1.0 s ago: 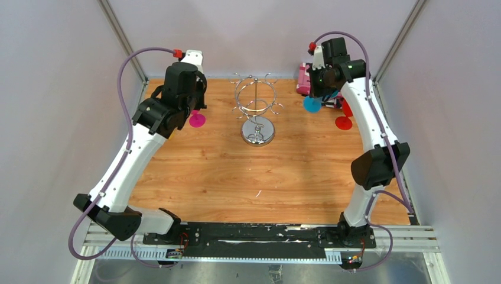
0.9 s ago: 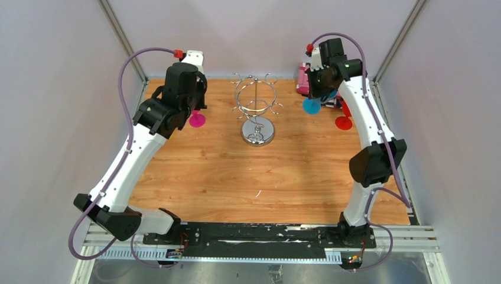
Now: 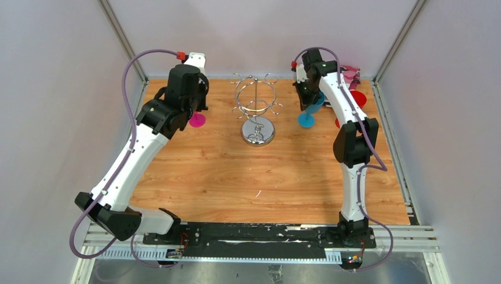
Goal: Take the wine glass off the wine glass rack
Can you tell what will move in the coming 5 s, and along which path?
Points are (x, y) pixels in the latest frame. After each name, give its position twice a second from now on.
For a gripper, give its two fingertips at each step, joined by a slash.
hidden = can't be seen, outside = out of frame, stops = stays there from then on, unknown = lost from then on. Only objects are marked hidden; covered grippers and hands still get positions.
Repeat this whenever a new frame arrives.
robot's left gripper: (199, 96)/(200, 96) (199, 96)/(200, 96) (199, 96)/(200, 96) (200, 96)/(200, 96) (199, 96)/(200, 96) (197, 96)/(203, 97) (195, 97)/(206, 98) (194, 96)/(214, 99) (202, 100)/(225, 106) (207, 99)/(230, 107) (207, 98)/(231, 106)
robot's right gripper: (303, 110)/(303, 110) (305, 108)/(305, 108) (305, 106)/(305, 106) (305, 109)/(305, 109) (305, 109)/(307, 109) (302, 110)/(310, 108) (304, 99)/(315, 96) (300, 96)/(323, 88) (286, 108)/(310, 98) (291, 109)/(316, 102) (293, 108)/(318, 101)

